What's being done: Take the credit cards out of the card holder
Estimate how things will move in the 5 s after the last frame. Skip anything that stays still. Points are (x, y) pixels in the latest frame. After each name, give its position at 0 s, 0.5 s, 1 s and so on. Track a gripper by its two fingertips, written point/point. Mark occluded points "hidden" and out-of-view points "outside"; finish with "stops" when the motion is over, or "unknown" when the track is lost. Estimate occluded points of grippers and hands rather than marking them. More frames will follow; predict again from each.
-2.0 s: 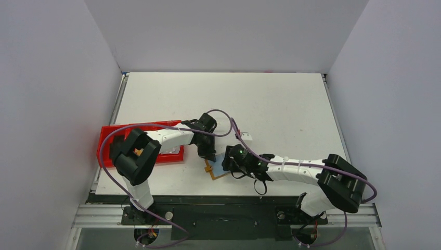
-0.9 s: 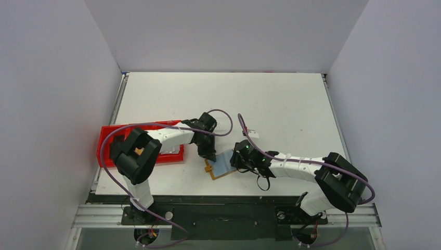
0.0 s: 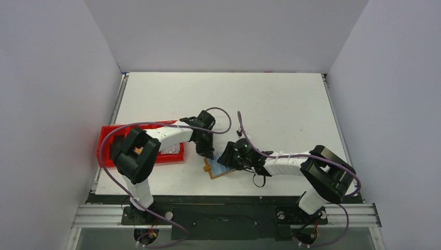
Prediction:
robot's left gripper: (212, 158)/(213, 158) (215, 145)/(216, 144) (215, 156)/(216, 156) (213, 157)/(214, 157) (213, 158)/(214, 158) (215, 155)/(216, 155) (221, 150)/(222, 150) (219, 158)/(220, 158) (219, 159)/(220, 158) (219, 159)/(220, 158) (210, 152)/(213, 152)
robot's right gripper: (218, 161)/(225, 163) (218, 161)/(225, 162) (219, 161)/(225, 162) (228, 157)/(236, 159) (227, 158)/(236, 160) (218, 163)/(227, 165) (218, 163)/(226, 164) (220, 161)/(229, 163) (228, 156)/(239, 157) (231, 160)/(234, 160) (235, 160)/(236, 160)

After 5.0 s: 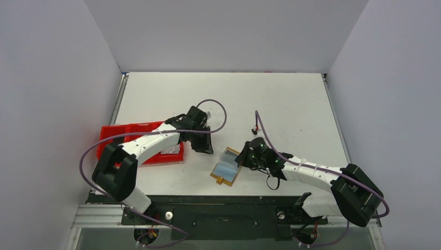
black credit card: (233, 157) (233, 159) (233, 159) hidden hidden (238, 166) (237, 165) (236, 165) (235, 164) stops
robot's left gripper: (210, 153)/(213, 152) (208, 178)/(209, 178) (213, 170)/(213, 170) (212, 158)/(213, 157) (214, 151)/(215, 151) (225, 157)/(226, 157) (231, 161)/(233, 160) (230, 164)/(232, 163) (230, 164)/(232, 164) (230, 164)/(231, 164) (227, 163)/(228, 162)
robot's right gripper: (235, 160)/(236, 160) (232, 164)/(234, 164) (224, 167)/(225, 168) (219, 166)/(220, 166) (216, 165)/(223, 165) (223, 161)/(231, 162) (242, 164)/(248, 166) (243, 166)/(247, 166) (242, 164)/(243, 165) (240, 164)/(242, 164) (239, 162)/(240, 162)

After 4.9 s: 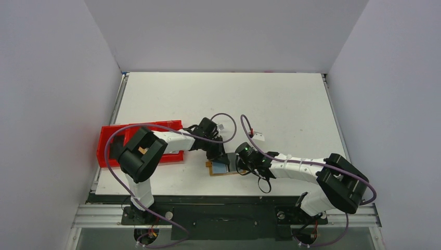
tan card holder with blue sleeves: (227, 164) (225, 163) (224, 163) (223, 163) (223, 163) (223, 163) (223, 163) (222, 163) (220, 163) stops
black credit card: (233, 162) (232, 162) (229, 162) (227, 162) (227, 162) (227, 162) (227, 162) (225, 162) (223, 162) (219, 162) (216, 160)
robot's left gripper: (228, 163)/(229, 163) (226, 162)/(226, 162) (223, 163)/(224, 163) (221, 163)/(222, 163) (220, 163)/(221, 163) (220, 163)/(221, 163) (220, 163)/(221, 163) (219, 163)/(220, 163) (217, 163)/(218, 162) (214, 162)/(214, 162) (211, 160)/(212, 160)
robot's right gripper: (239, 162)/(241, 163) (238, 161)/(240, 161) (237, 160)/(239, 161) (238, 161)/(240, 162) (237, 165)/(245, 166) (232, 161)/(240, 162) (235, 163)/(239, 163) (233, 163)/(238, 163) (232, 162)/(236, 162) stops

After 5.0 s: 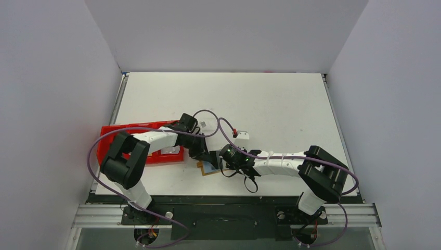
black credit card: (216, 160) (214, 160) (215, 160) (216, 158) (212, 158) (208, 157) (211, 148) (216, 135) (215, 134) (213, 133) (209, 133)
robot's left gripper: (210, 160)/(211, 160) (211, 160)/(211, 160) (215, 161)/(216, 160) (216, 159)/(216, 158) (208, 158)/(209, 157) (204, 156)/(204, 156) (206, 147)/(207, 147) (211, 135)/(211, 135) (211, 134)/(211, 133) stops
robot's right gripper: (230, 161)/(234, 162) (229, 161)/(233, 162) (229, 161)/(233, 162) (229, 161)/(233, 162) (229, 161)/(233, 162) (230, 161)/(235, 161) (227, 144)/(238, 146) (220, 136)/(225, 142) (218, 135)/(219, 136) (215, 136)/(215, 137) (212, 136)/(212, 138)

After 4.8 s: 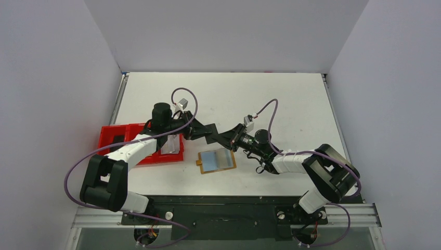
black credit card: (212, 133) (205, 134) hidden hidden hidden hidden hidden (118, 142) stops
robot's left gripper: (211, 132)/(211, 131) (207, 133)/(207, 133) (170, 127)/(171, 127) (124, 132)/(125, 132) (109, 137)/(110, 137) (111, 145)/(114, 144) (114, 140)/(121, 138) (172, 133)/(180, 132) (196, 153)/(197, 152) (201, 157)/(202, 157) (211, 156)/(212, 156)
robot's right gripper: (213, 136)/(213, 137) (214, 135)/(222, 144) (233, 139)/(249, 145) (237, 149)/(255, 152) (240, 156)/(259, 157) (240, 157)/(259, 158) (238, 158)/(257, 158) (234, 156)/(253, 157) (231, 153)/(249, 156) (230, 152)/(244, 155) (230, 153)/(241, 155)

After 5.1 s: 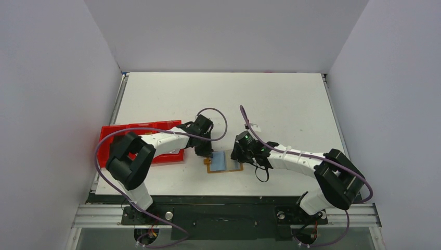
robot's left gripper: (212, 156)/(212, 156) (212, 156)/(213, 156) (212, 156)/(213, 156) (216, 153)/(217, 153) (220, 157)/(221, 157) (220, 157)/(220, 157) (219, 157)/(220, 157) (220, 157)/(220, 157) (220, 157)/(220, 157) (220, 157)/(220, 157) (210, 146)/(212, 145)
robot's right gripper: (232, 155)/(241, 157) (234, 160)/(237, 160) (225, 159)/(228, 160) (223, 160)/(225, 160) (223, 160)/(225, 160) (226, 158)/(228, 159) (226, 156)/(233, 158) (223, 158)/(230, 160) (225, 160)/(230, 161) (227, 162)/(229, 163) (222, 162)/(224, 162)

